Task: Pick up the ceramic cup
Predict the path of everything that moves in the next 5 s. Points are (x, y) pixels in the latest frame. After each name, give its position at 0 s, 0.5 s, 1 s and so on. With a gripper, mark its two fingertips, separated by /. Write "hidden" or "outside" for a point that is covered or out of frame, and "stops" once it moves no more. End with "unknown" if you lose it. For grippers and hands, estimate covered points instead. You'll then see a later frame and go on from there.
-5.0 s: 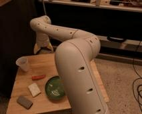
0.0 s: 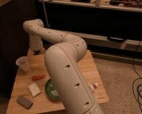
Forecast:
robot's right gripper: (29, 60)/(44, 55) (29, 61)/(44, 56) (29, 62)/(43, 56) (26, 59)/(41, 55) (28, 56)/(43, 55) (28, 55)/(43, 55) (27, 55)/(42, 55) (26, 55)/(41, 56) (25, 56)/(39, 56) (24, 56)/(38, 57) (24, 57)/(38, 58)

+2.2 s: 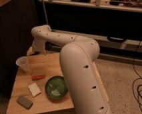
translucent plastic cup: (23, 64) (23, 64) (23, 64) (23, 64) (23, 64) (23, 64) (23, 64) (23, 64) (24, 64) (25, 65) (26, 65)
robot's right gripper: (28, 56)/(43, 55) (28, 55)/(43, 55) (26, 55)/(41, 55) (25, 55)/(40, 56) (24, 56)/(39, 57) (24, 56)/(38, 57) (23, 58)/(38, 59) (23, 60)/(38, 60) (23, 62)/(37, 62) (26, 64)/(35, 64) (29, 65)/(32, 65)

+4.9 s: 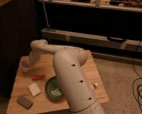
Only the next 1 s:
robot's right gripper: (29, 65)/(32, 65) (30, 64)/(33, 64) (32, 63)/(35, 63)

